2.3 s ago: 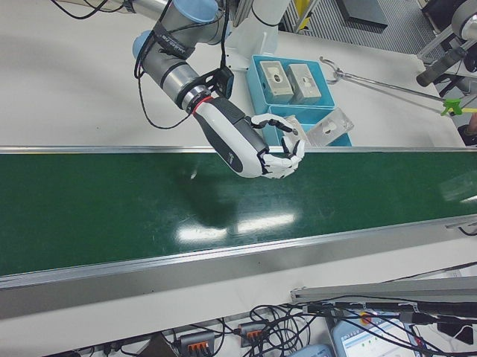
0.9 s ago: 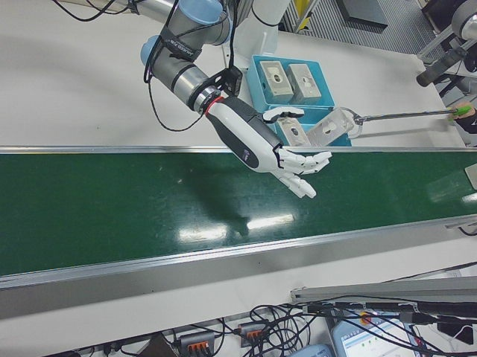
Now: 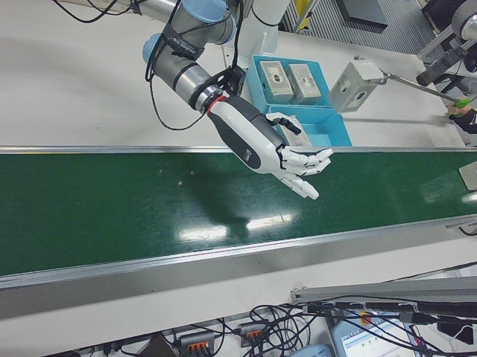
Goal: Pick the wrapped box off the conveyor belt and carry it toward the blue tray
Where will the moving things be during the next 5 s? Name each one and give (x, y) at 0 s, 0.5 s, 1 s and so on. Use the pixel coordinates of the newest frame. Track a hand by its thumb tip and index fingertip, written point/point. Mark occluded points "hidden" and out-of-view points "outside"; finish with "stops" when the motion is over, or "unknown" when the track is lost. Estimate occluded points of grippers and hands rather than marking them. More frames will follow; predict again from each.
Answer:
plastic-wrapped white box: (476, 173) (476, 172) (476, 171) (474, 171) (472, 171) (469, 170) (462, 170) (456, 170) (451, 170) (445, 170) (437, 171)
white box with holes: (356, 86) (341, 72) (327, 58) (314, 58) (301, 62) (291, 65) stops
metal reacher with green handle: (414, 86) (405, 82) (396, 79) (395, 83) (397, 89) (399, 94) stops
white five-fingered robot hand: (300, 132)/(332, 151) (286, 109)/(316, 154) (272, 86)/(299, 156) (259, 80)/(282, 158) (246, 80)/(265, 158) (234, 81)/(250, 160) (229, 84)/(244, 164) (225, 86)/(239, 168) stops
human hand: (457, 104)/(450, 109) (454, 100)/(447, 107) (451, 97)/(443, 104) (455, 102)/(448, 109) (462, 109)/(456, 116) (467, 116)/(462, 122) outside outside outside outside outside

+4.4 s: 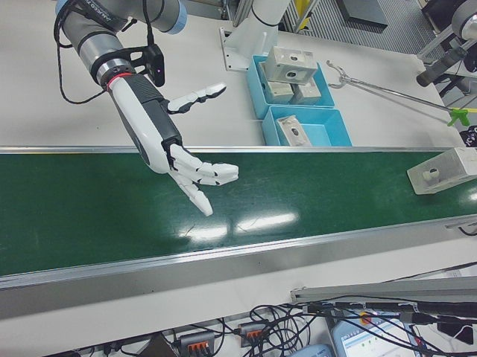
plastic-wrapped white box: (448, 170) (439, 171) (431, 171) (424, 171) (418, 172) (410, 172) (403, 172) (396, 173) (389, 173) (380, 173) (371, 173)
white five-fingered robot hand: (225, 86)/(238, 170) (224, 86)/(238, 171) (229, 89)/(243, 174) (256, 103)/(271, 179) (284, 117)/(299, 185) (288, 127)/(303, 190) (285, 136)/(299, 196) (289, 136)/(304, 194) (294, 131)/(309, 191) (294, 130)/(308, 194) (294, 128)/(307, 196)

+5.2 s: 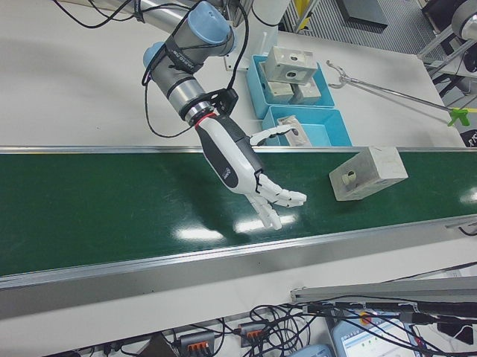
plastic-wrapped white box: (368, 173) (360, 174) (351, 174) (343, 174) (334, 175) (326, 174) (317, 173) (317, 171) (328, 139) (343, 95) (348, 79)
white five-fingered robot hand: (294, 128)/(306, 197) (290, 132)/(304, 199) (287, 136)/(303, 200) (291, 140)/(307, 198) (295, 145)/(312, 196) (301, 147)/(319, 197) (308, 147)/(328, 201) (309, 148)/(336, 197) (314, 118)/(346, 163) (321, 75)/(357, 118) (346, 58)/(357, 100)

